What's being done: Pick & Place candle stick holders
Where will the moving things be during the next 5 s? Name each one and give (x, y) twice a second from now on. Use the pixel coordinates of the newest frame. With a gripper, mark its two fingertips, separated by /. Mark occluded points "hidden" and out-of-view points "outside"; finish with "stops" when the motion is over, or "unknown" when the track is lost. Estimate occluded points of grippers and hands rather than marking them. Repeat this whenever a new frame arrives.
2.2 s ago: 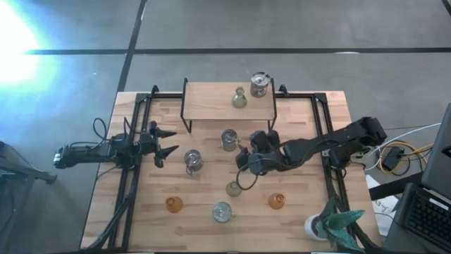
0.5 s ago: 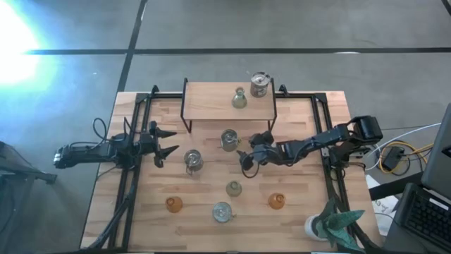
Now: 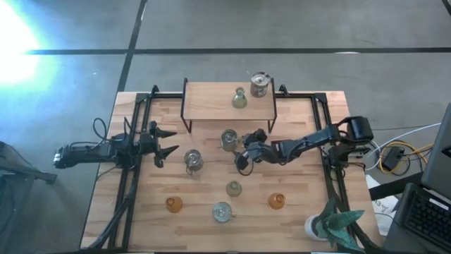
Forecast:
smoky glass candle holder with handle: (230, 140) (228, 140) (227, 140) (226, 140) (228, 137) (235, 130) (245, 123) (256, 115) (259, 110) (261, 105) (262, 104)
robot's right gripper: (231, 150)/(242, 138) (226, 151)/(236, 138) (221, 147)/(232, 136) (216, 144)/(227, 133) (217, 144)/(227, 135) (224, 136)/(235, 127) (236, 128)/(248, 119) (246, 118)/(260, 111) (250, 111)/(264, 106) (252, 105)/(266, 101) (251, 106)/(266, 101)

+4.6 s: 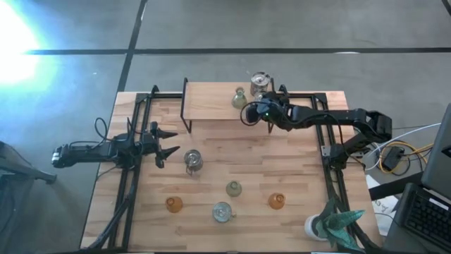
robot's right gripper: (251, 105)/(265, 101) (251, 106)/(267, 101) (251, 106)/(267, 100) (252, 105)/(267, 98) (251, 102)/(267, 94) (254, 95)/(270, 86) (260, 91)/(271, 80) (285, 102)/(283, 90) (291, 134)/(286, 118) (297, 136)/(295, 129) (292, 153)/(292, 153)

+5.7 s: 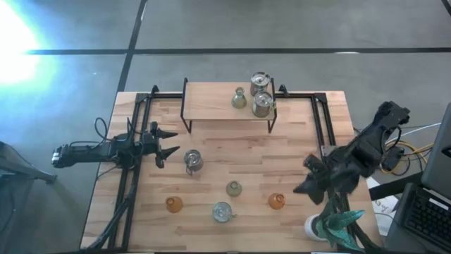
robot's right gripper: (294, 191)/(294, 191) (296, 203)/(296, 203) (292, 196)/(292, 196) (292, 199)/(297, 193) (290, 211)/(293, 204) (282, 212)/(286, 205) (269, 196)/(273, 190) (258, 176)/(263, 171) (253, 173)/(259, 167) (250, 167)/(259, 159) (251, 165)/(257, 161)

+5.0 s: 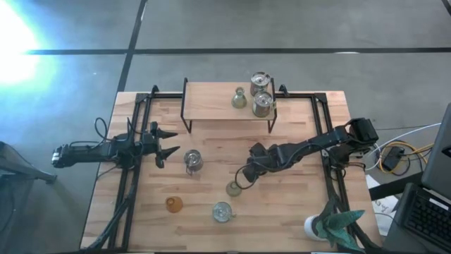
robot's right gripper: (251, 165)/(257, 161) (248, 162)/(253, 158) (242, 135)/(248, 132) (237, 118)/(243, 115) (236, 111)/(241, 107) (235, 106)/(241, 103) (234, 104)/(239, 101) (234, 105)/(240, 102) (235, 104)/(240, 101) stops

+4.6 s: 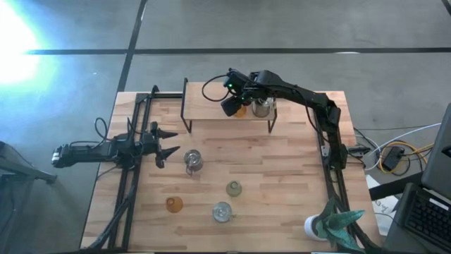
robot's left gripper: (178, 135)/(180, 146) (178, 135)/(180, 146) (178, 135)/(180, 146) (178, 135)/(180, 146) (178, 135)/(180, 146) (178, 135)/(180, 146) (178, 134)/(180, 146) (178, 134)/(180, 145) (176, 140)/(172, 152) (199, 137)/(197, 150) (222, 149)/(219, 162)
robot's right gripper: (235, 104)/(242, 100) (233, 104)/(243, 98) (232, 101)/(246, 93) (245, 105)/(259, 93) (276, 125)/(285, 118) (298, 128)/(301, 125) (296, 138)/(296, 134) (301, 139)/(301, 134) stops

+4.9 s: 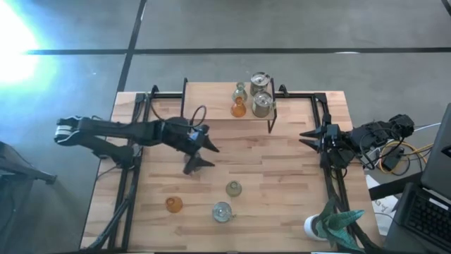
green glass candle holder: (234, 188) (234, 188) (234, 188) (234, 188) (234, 188) (234, 188) (232, 185) (228, 173) (219, 144) (216, 123) (215, 105)
robot's left gripper: (219, 148)/(215, 161) (230, 160)/(226, 172) (230, 174)/(225, 186) (233, 179)/(228, 190) (238, 181)/(233, 193) (242, 182)/(236, 194) (241, 185)/(238, 191) (234, 166)/(233, 172) (221, 133)/(221, 139) (217, 113)/(219, 119) (217, 92)/(219, 97)
robot's right gripper: (299, 140)/(300, 136) (299, 139)/(300, 136) (299, 139)/(300, 136) (299, 140)/(300, 136) (299, 139)/(300, 136) (299, 139)/(300, 136) (299, 140)/(300, 136) (299, 139)/(300, 136) (299, 139)/(300, 135) (301, 129)/(302, 126) (301, 129)/(302, 126)

